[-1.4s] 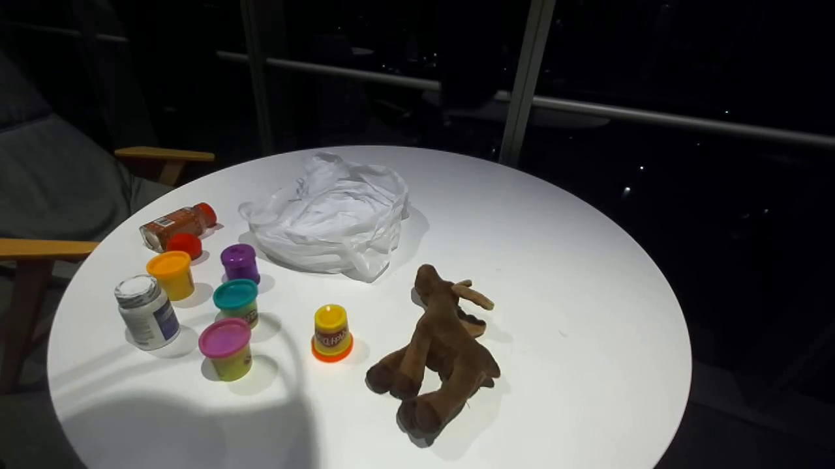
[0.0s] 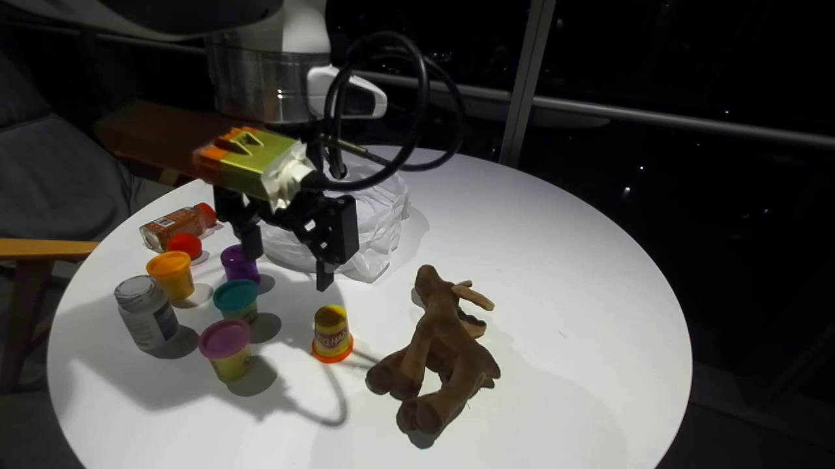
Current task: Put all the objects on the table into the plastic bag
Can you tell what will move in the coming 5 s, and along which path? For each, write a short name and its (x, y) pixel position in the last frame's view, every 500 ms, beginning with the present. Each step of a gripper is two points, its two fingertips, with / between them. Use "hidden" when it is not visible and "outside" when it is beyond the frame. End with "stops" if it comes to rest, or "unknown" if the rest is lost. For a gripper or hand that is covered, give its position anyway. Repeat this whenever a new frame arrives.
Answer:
yellow Play-Doh tub with orange lid: (331, 334) (331, 334) (331, 334) (331, 334) (334, 324) (339, 290) (345, 238) (359, 220) (381, 244) (394, 266) (395, 272)
white plastic bag: (331, 218) (331, 218) (331, 218) (331, 218) (331, 218) (331, 218) (331, 219) (336, 223) (348, 233) (358, 249) (360, 250)
gripper: (324, 285)/(257, 261) (325, 288)/(258, 264) (347, 302)/(281, 280) (361, 334)/(299, 312) (352, 342)/(325, 331) (341, 257)/(319, 250) (341, 179)/(323, 176) (371, 238)/(356, 234) (389, 245)/(373, 241) (406, 276)/(387, 270) (417, 204)/(370, 190)

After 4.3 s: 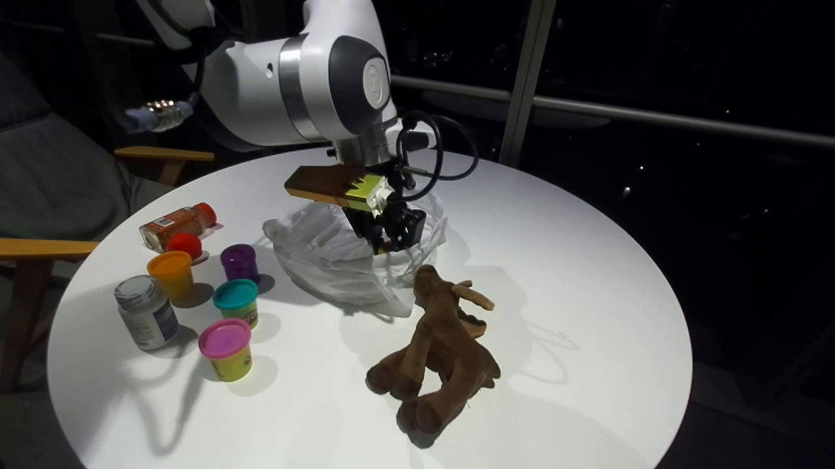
Play-Doh tub with pink lid: (227, 349) (227, 349) (227, 349) (227, 349) (227, 349) (228, 349) (234, 351) (261, 338) (300, 237) (313, 224) (344, 258)
gripper: (401, 266)/(384, 261) (419, 244)/(380, 232) (377, 173)/(329, 157) (275, 274)/(229, 244) (260, 334)/(202, 305) (257, 350)/(191, 326) (245, 365)/(199, 349) (273, 354)/(240, 344) (319, 234)/(289, 229) (323, 228)/(298, 222) (354, 270)/(331, 262)

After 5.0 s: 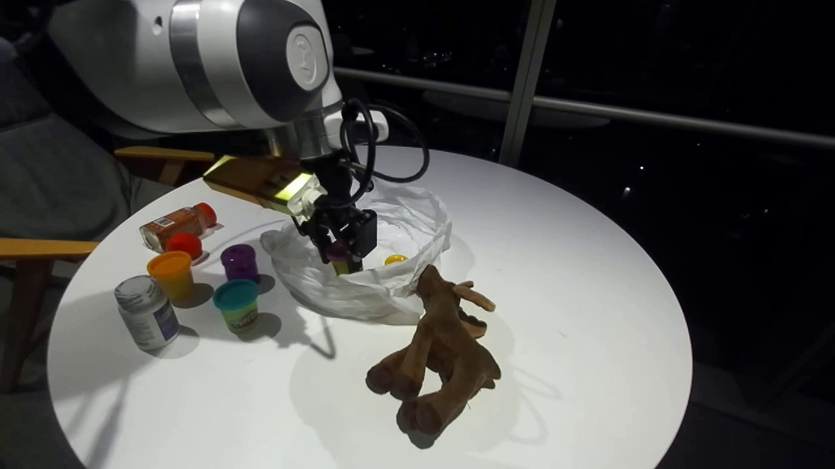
Play-Doh tub with pink lid: (344, 258) (358, 275) stops
Play-Doh tub with teal lid: (237, 305) (237, 305) (237, 305) (237, 305) (237, 305) (237, 306) (243, 296) (255, 269) (268, 242) (284, 236) (302, 246)
gripper: (354, 270)/(331, 262) (370, 282)/(344, 268) (374, 220)/(330, 198) (297, 246)/(267, 217) (245, 293)/(225, 255) (251, 326)/(232, 284) (255, 324)/(236, 288) (249, 319)/(238, 298) (273, 264)/(259, 250) (316, 219)/(300, 207) (327, 248)/(311, 235)

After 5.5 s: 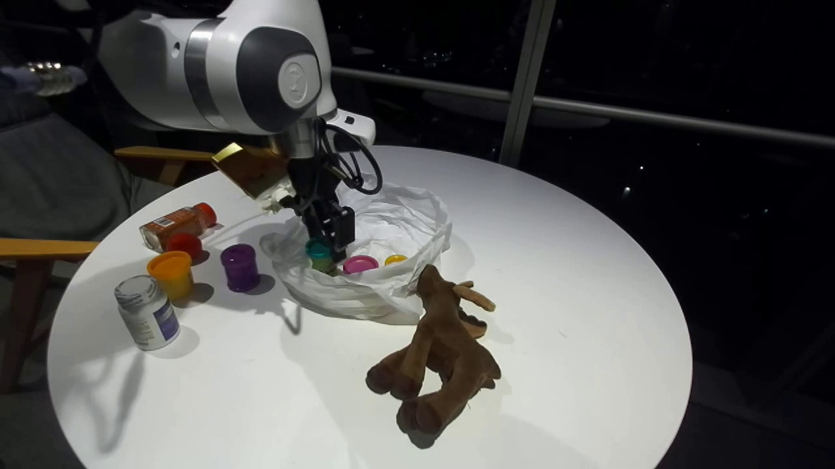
white pill bottle: (147, 313) (147, 313) (147, 313) (147, 313) (147, 313) (147, 313) (155, 302) (163, 290) (234, 215) (321, 192) (377, 223)
gripper: (338, 259)/(318, 243) (349, 224)/(316, 204) (276, 223)/(241, 202) (189, 265)/(149, 237) (161, 300)/(111, 271) (173, 307)/(115, 281) (170, 314)/(118, 294) (168, 301)/(138, 290) (231, 220)/(204, 211) (336, 168)/(313, 164) (388, 238)/(368, 232)

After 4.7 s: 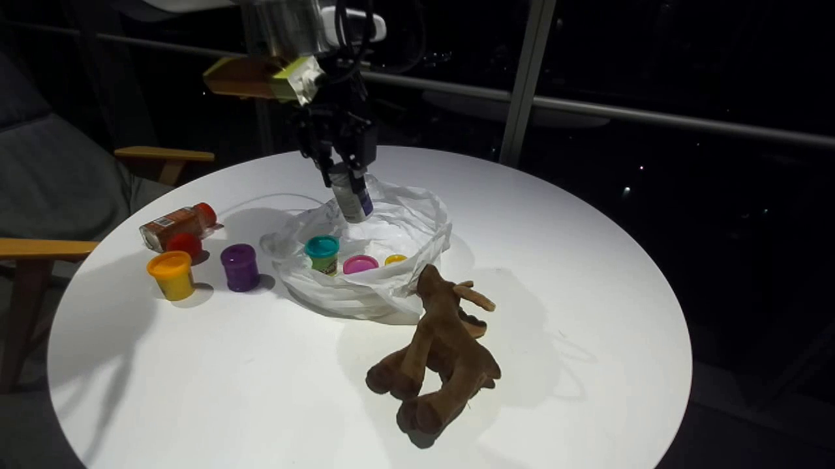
white pill bottle: (350, 193) (389, 235) (416, 238) stops
purple tub: (240, 267) (240, 267) (240, 267) (240, 267) (240, 267) (240, 267) (240, 267) (240, 267) (241, 266) (264, 238) (308, 182)
gripper: (357, 189)/(335, 185) (398, 242)/(379, 235) (424, 240)/(405, 231) (426, 226)/(388, 208) (339, 196)/(307, 175) (246, 223)/(229, 195) (225, 260)/(211, 229) (240, 274)/(226, 243) (246, 271)/(239, 256) (255, 235)/(248, 220) (315, 173)/(305, 161)

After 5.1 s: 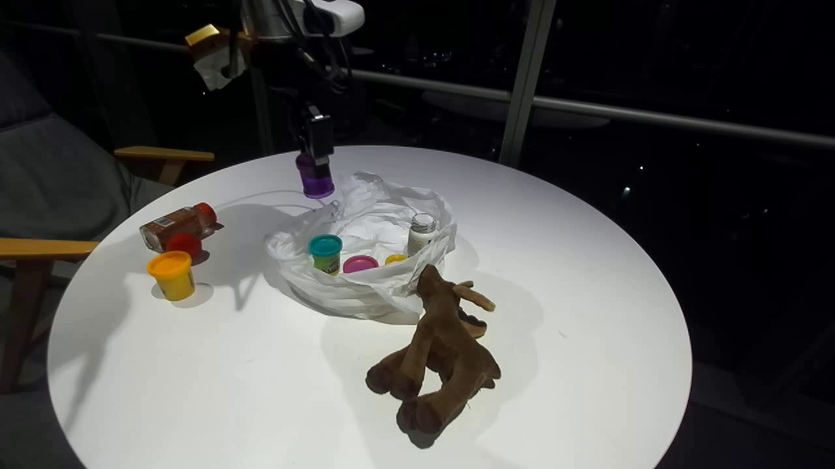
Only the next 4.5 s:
purple tub: (314, 175) (365, 192) (385, 206) (402, 220) stops
gripper: (323, 176)/(312, 164) (372, 194)/(360, 182) (400, 218)/(388, 208) (414, 215)/(392, 200) (380, 172)/(353, 156) (266, 193)/(243, 171) (176, 252)/(157, 223) (172, 271)/(146, 239) (172, 282)/(141, 250) (182, 288)/(159, 264)

